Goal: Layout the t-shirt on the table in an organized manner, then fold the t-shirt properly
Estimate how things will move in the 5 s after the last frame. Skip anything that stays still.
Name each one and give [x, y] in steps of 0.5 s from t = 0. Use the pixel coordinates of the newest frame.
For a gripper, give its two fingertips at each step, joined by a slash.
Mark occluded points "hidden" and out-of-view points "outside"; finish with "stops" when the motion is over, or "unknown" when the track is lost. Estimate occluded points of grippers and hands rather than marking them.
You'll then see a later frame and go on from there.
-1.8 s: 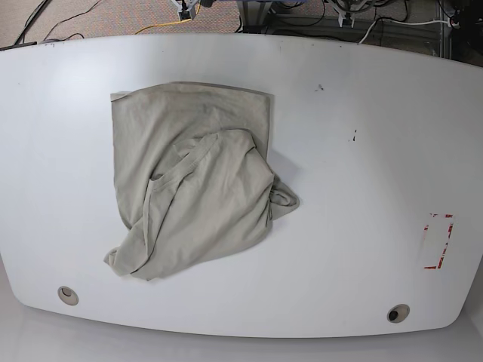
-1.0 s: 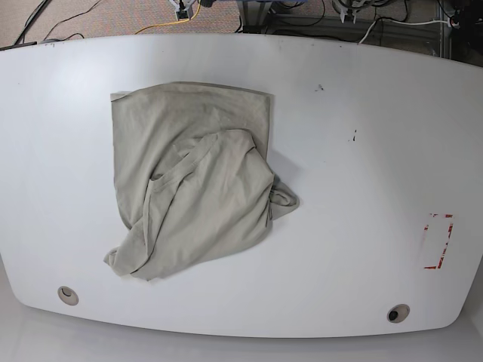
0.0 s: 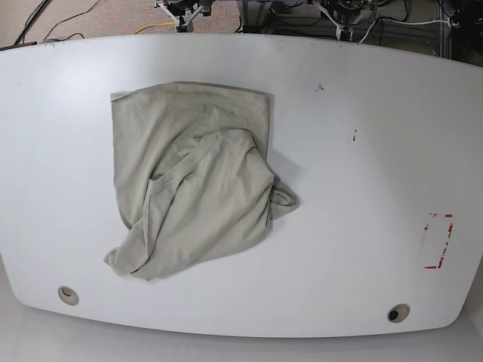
robot's left gripper: [340, 16]/[330, 15] [344, 5]/[334, 4] outside outside outside outside outside [383, 40]/[370, 37] [363, 89]/[349, 85] [342, 123]/[312, 110] [327, 131]/[297, 116]
robot's right gripper: [205, 12]/[191, 13] [200, 5]/[186, 6] outside outside outside outside outside [166, 34]/[148, 36] [163, 85]/[145, 87] [166, 126]/[147, 128] [169, 171]/[138, 175]

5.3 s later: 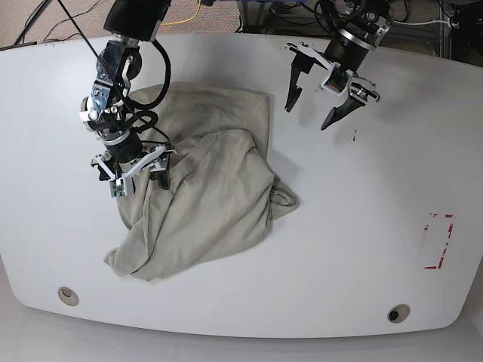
grey t-shirt: [193, 176] [193, 176] [194, 176] [194, 176] [195, 176] [195, 176] [195, 176] [195, 176] [195, 176] [196, 178] [226, 180]
robot's left gripper: [322, 128]/[292, 113] [323, 126]/[293, 111] [323, 127]/[293, 111] [323, 131]/[294, 116] [323, 132]/[295, 117] [307, 126]/[280, 110] [293, 126]/[268, 113] [271, 123]/[247, 109] [250, 119]/[239, 112] [246, 127]/[245, 127] [327, 169]/[325, 168]
robot's right gripper: [164, 193]/[134, 196] [161, 208]/[135, 209] [171, 203]/[145, 203] [160, 202]/[158, 202] [155, 205]/[153, 205] [152, 229]/[150, 229] [154, 240]/[152, 240] [150, 242]/[148, 242] [149, 240]/[147, 241] [149, 242]/[146, 242] [133, 288]/[131, 289]

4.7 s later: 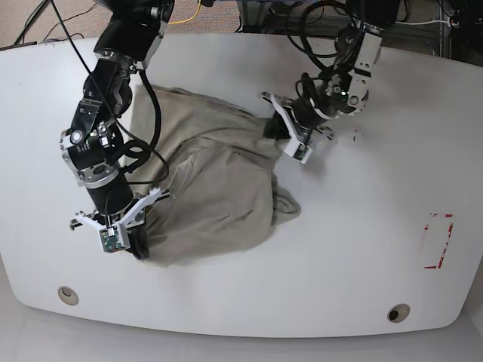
grey t-shirt: [205, 179] [236, 181] [250, 255] [262, 322] [265, 272] [258, 195] [262, 163] [263, 139] [263, 132] [263, 129] [267, 128]
robot's left gripper: [268, 138]/[267, 138] [343, 193]/[342, 192] [386, 270]/[385, 269] [455, 337]/[454, 337] [457, 305]/[455, 305] [439, 223]/[438, 222] [443, 166]/[442, 166] [455, 142]/[453, 141] [461, 130]/[460, 129] [474, 133]/[451, 122] outside/[468, 133]
robot's right gripper: [146, 252]/[143, 252] [127, 302]/[125, 303] [109, 351]/[107, 351] outside [50, 335]/[48, 334] [91, 231]/[89, 231] [106, 171]/[104, 171] [108, 142]/[106, 142] [110, 133]/[109, 133] [113, 132]/[111, 132] [115, 128]/[114, 128]

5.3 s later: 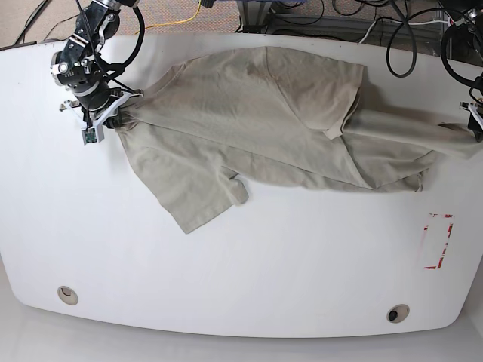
grey t-shirt: [272, 130] [272, 127] [275, 125] [275, 125] [276, 125] [278, 125] [280, 124] stops
robot's left gripper: outside/[479, 145] outside/[478, 141] outside/[472, 121] outside/[461, 119] outside/[474, 132] outside/[481, 156] outside outside/[470, 203] [452, 209]/[431, 213] [420, 196]/[400, 198] [411, 194]/[410, 195]
robot's right gripper: [115, 128]/[114, 128] [123, 123]/[113, 123] [144, 118]/[111, 121] [150, 155]/[118, 155] [154, 161]/[125, 161] [171, 160]/[144, 163] [163, 160]/[161, 160] [168, 160]/[166, 160] stops

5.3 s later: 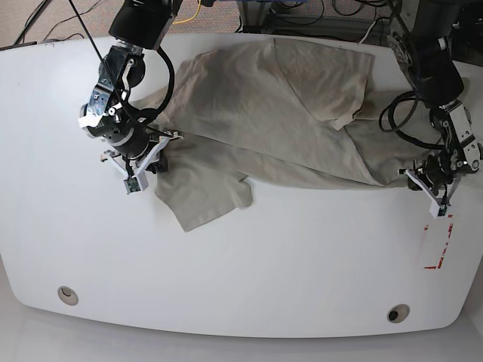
grey t-shirt: [283, 123] [288, 158] [290, 201] [287, 253] [285, 286] [285, 293] [285, 299] [275, 256] [275, 202] [279, 171] [282, 161]
robot's left gripper: [412, 189]/[411, 189] [442, 227]/[440, 226] [465, 264]/[463, 264] outside outside outside outside [462, 279]/[461, 279] [447, 182]/[445, 181] [442, 126]/[441, 125] [440, 106]/[438, 105]
robot's right gripper: [163, 171]/[161, 171] [150, 206]/[148, 206] [127, 260]/[125, 260] [90, 342]/[87, 342] outside outside outside [86, 275]/[84, 276] [120, 175]/[118, 176] [136, 128]/[134, 128] [145, 103]/[141, 103]

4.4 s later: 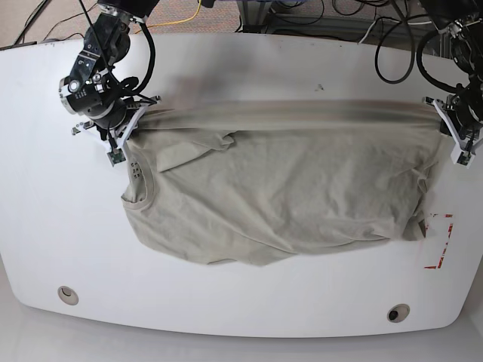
grey t-shirt: [278, 175] [282, 161] [283, 158] stops
robot's left gripper: [444, 137]/[443, 136] [440, 106]/[439, 106] [449, 109]/[437, 104] [467, 116]/[444, 105] outside/[460, 121] [478, 144]/[454, 137] [464, 161]/[439, 154] [449, 183]/[424, 175] [445, 200]/[420, 193] stops
robot's right gripper: [133, 137]/[131, 138] [142, 107]/[140, 108] [156, 94]/[135, 100] [143, 93]/[121, 97] [141, 99]/[119, 102] [137, 122]/[115, 125] [132, 161]/[110, 163] [140, 200]/[120, 200] [139, 238]/[123, 234] [165, 232]/[150, 228] [178, 230]/[172, 229]

